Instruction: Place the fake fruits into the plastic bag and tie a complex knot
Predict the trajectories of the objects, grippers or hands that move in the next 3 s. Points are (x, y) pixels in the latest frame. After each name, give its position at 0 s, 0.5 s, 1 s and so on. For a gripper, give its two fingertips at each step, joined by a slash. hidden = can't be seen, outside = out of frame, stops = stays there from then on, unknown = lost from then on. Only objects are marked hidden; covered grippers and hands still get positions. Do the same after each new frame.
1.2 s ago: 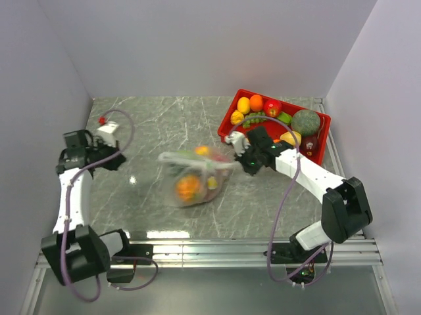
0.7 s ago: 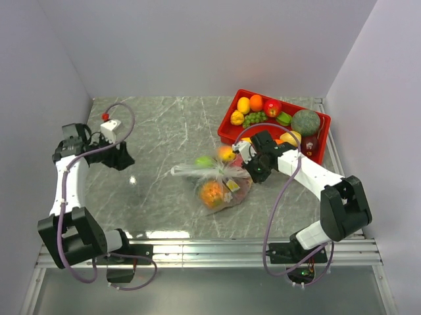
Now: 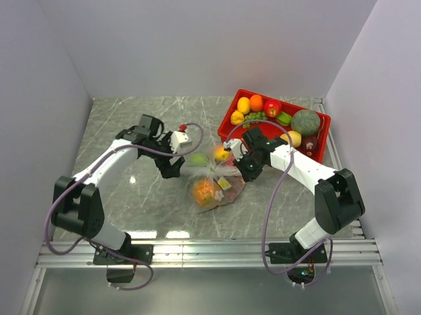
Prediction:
clear plastic bag of fake fruits: (214, 178) (207, 174) (197, 169) (192, 167) (181, 162) stops
robot's left gripper: (172, 158)/(179, 175) (172, 167)/(172, 167) (151, 157)/(151, 157) (144, 154)/(144, 154) (135, 149)/(136, 150) (116, 120)/(137, 126) (158, 140)/(176, 149)
robot's right gripper: (245, 181)/(245, 181) (243, 179)/(243, 179) (240, 165)/(240, 165) (234, 166)/(234, 166) (223, 165)/(225, 163) (234, 148)/(250, 139) (255, 154)/(274, 148)

